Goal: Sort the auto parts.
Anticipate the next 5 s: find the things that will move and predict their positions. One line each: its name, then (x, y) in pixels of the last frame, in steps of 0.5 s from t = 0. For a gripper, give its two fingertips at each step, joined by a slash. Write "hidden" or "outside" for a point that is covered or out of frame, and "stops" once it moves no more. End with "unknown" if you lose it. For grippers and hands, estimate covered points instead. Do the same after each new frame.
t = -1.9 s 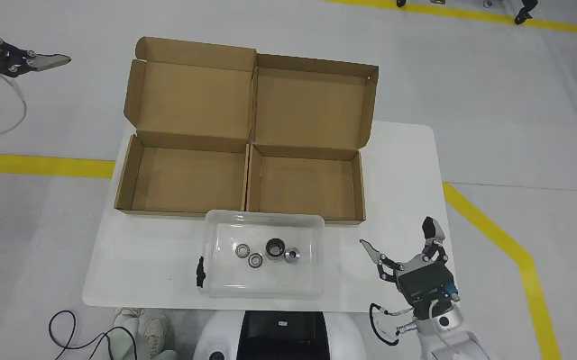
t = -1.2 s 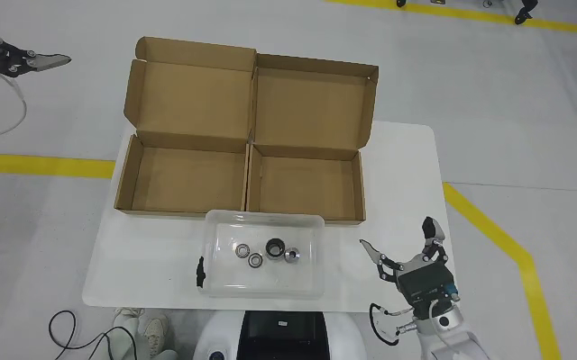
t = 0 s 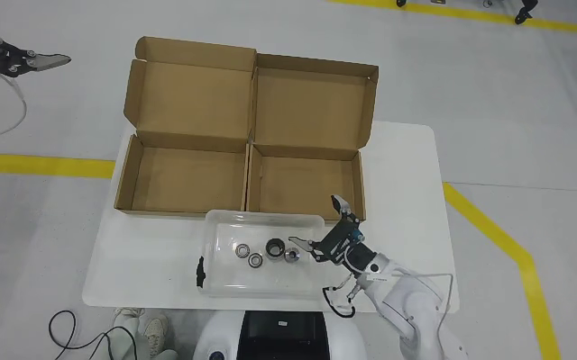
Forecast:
large dark metal sleeve: (275, 249) (275, 249) (275, 249) hidden hidden hidden hidden (271, 247) (263, 242) (242, 225) (230, 194)
robot's right gripper: (288, 244)/(331, 196) (288, 244)/(331, 196) (287, 245)/(330, 196) (269, 264)/(297, 209) (264, 264)/(279, 228) (267, 273)/(284, 231) (265, 273)/(281, 233) (270, 259)/(276, 243) (260, 252)/(266, 237) (235, 240)/(242, 222) (218, 209)/(225, 185)

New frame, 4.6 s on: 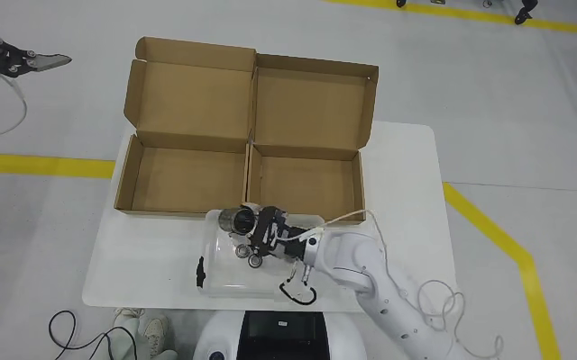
large dark metal sleeve: (237, 221) (229, 187) (221, 155) (221, 143) (245, 158) (255, 161) (256, 160) (265, 167) (275, 175) (281, 177) hidden
robot's right gripper: (230, 236)/(238, 217) (217, 198)/(225, 174) (212, 169)/(222, 141) (210, 166)/(221, 136) (238, 174)/(248, 152) (245, 178)/(254, 159) (248, 174)/(257, 157) (266, 174)/(276, 161) (271, 182)/(281, 172) (270, 186)/(284, 172) (258, 188)/(285, 156)

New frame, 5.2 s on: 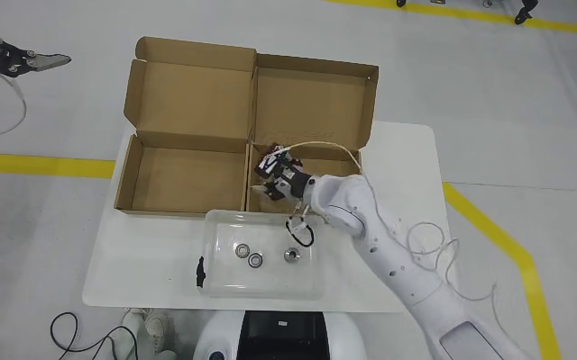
small silver metal sleeve: (292, 255) (292, 255) (292, 255) (292, 255) hidden hidden hidden hidden hidden (257, 216) (258, 189)
robot's right gripper: (251, 193)/(278, 155) (245, 241)/(267, 186) (244, 254)/(266, 195) (244, 255)/(266, 195) (253, 259)/(275, 198) (276, 270)/(289, 227) (282, 277)/(295, 235) (284, 274)/(293, 244) (277, 254)/(279, 248) (251, 227)/(254, 219) (256, 203)/(259, 194)

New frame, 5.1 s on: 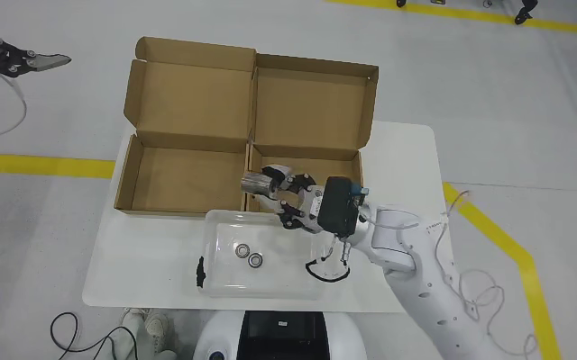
small silver metal sleeve: (258, 184) (282, 175) (302, 175) (310, 184) stops
robot's right gripper: (255, 196)/(258, 186) (257, 178)/(261, 169) (302, 180)/(306, 175) (303, 186)/(308, 182) (302, 189)/(306, 185) (293, 194)/(313, 176) (272, 199)/(303, 160) (244, 250)/(266, 195) (243, 257)/(265, 199) (241, 267)/(261, 208) (251, 275)/(265, 230)

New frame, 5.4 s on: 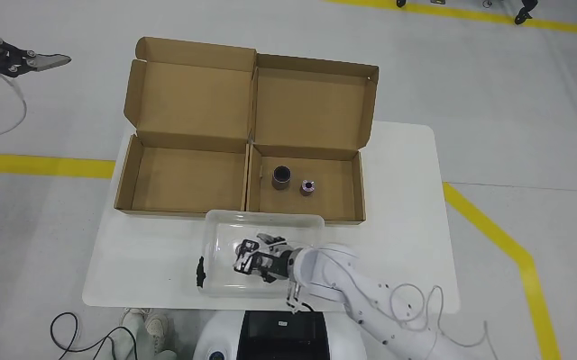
small ball bearing: hidden hidden hidden hidden hidden hidden (238, 165) (237, 172) (236, 179) hidden hidden
robot's right gripper: (251, 278)/(263, 237) (250, 280)/(259, 245) (251, 273)/(256, 250) (251, 251)/(254, 243) (238, 240)/(242, 231) (236, 208)/(240, 198) (229, 178)/(235, 166) (236, 166)/(241, 153) (230, 184)/(235, 174) (217, 191)/(221, 183) (211, 183)/(215, 176)

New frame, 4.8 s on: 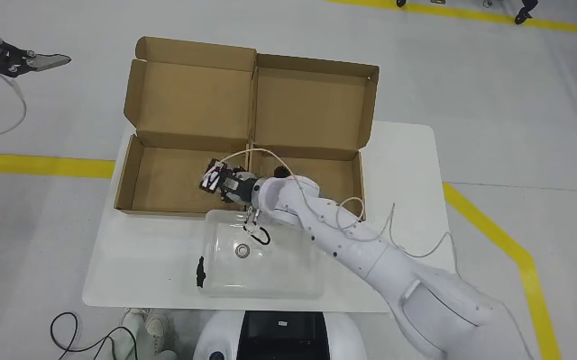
small ball bearing: (243, 250) (243, 250) (243, 250) (243, 250) (243, 250) hidden hidden hidden hidden hidden (226, 240)
robot's right gripper: (212, 185)/(215, 177) (213, 187)/(217, 178) (202, 189)/(213, 166) (169, 198)/(179, 171) (197, 232)/(208, 199) (234, 264)/(241, 233) (238, 273)/(243, 245) (237, 271)/(243, 244) (236, 266)/(241, 241) (234, 248)/(235, 244) (224, 241)/(225, 236)

